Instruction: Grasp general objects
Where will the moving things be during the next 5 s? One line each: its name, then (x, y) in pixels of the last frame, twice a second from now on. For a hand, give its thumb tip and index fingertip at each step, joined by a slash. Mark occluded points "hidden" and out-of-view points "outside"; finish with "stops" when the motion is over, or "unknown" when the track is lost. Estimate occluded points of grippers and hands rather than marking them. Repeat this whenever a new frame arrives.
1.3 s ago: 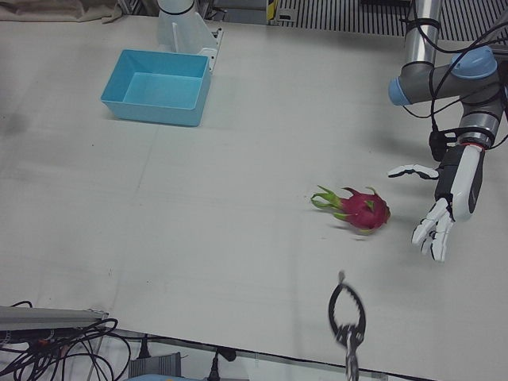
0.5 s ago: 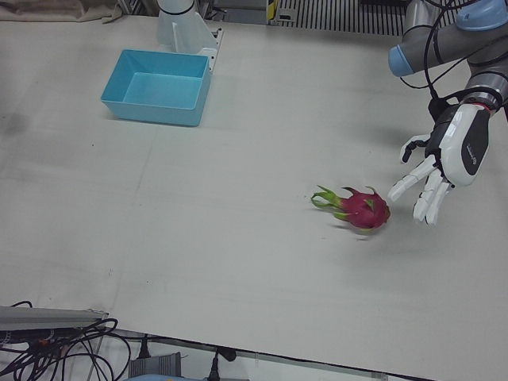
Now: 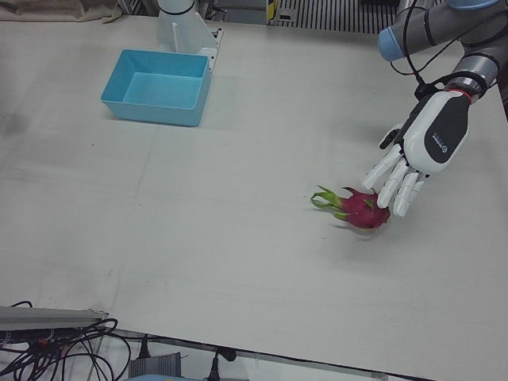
white five-fingered robot hand: (381, 147)/(364, 187) (379, 149)/(356, 191) (377, 152)/(347, 196) (373, 153)/(338, 201) (353, 143)/(328, 206) (342, 143)/(323, 213) (341, 153)/(324, 221) (341, 163)/(326, 228) (345, 173)/(331, 232) (348, 183)/(335, 236) (355, 188)/(343, 230)

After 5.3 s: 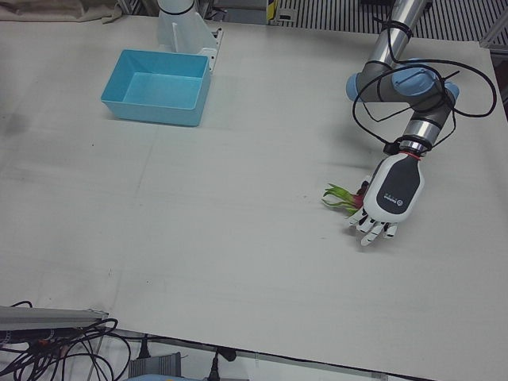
red dragon fruit: (371, 206) (369, 190) (367, 173) (354, 143) (331, 102) (311, 72) (290, 44) (261, 38) (232, 32) (214, 28) hidden
white five-fingered robot hand: (360, 191)/(348, 224) (361, 176)/(347, 202) (362, 160)/(347, 181) (350, 129)/(332, 144) (328, 85)/(308, 97) (309, 54)/(289, 57) (290, 24)/(270, 19) (258, 20)/(239, 17) (226, 16)/(208, 14) (196, 13)/(179, 12) (170, 11)/(152, 11)

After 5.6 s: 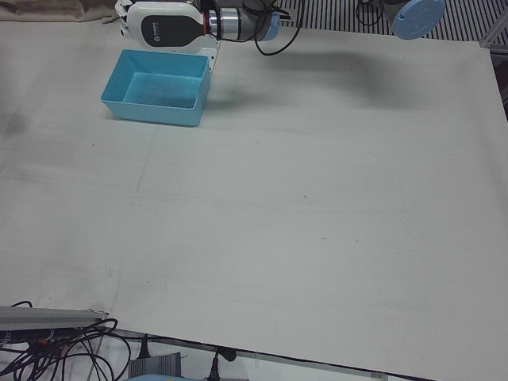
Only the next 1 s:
white five-fingered robot hand: (136, 10)/(118, 10) (118, 9)/(96, 18) (102, 9)/(78, 25)

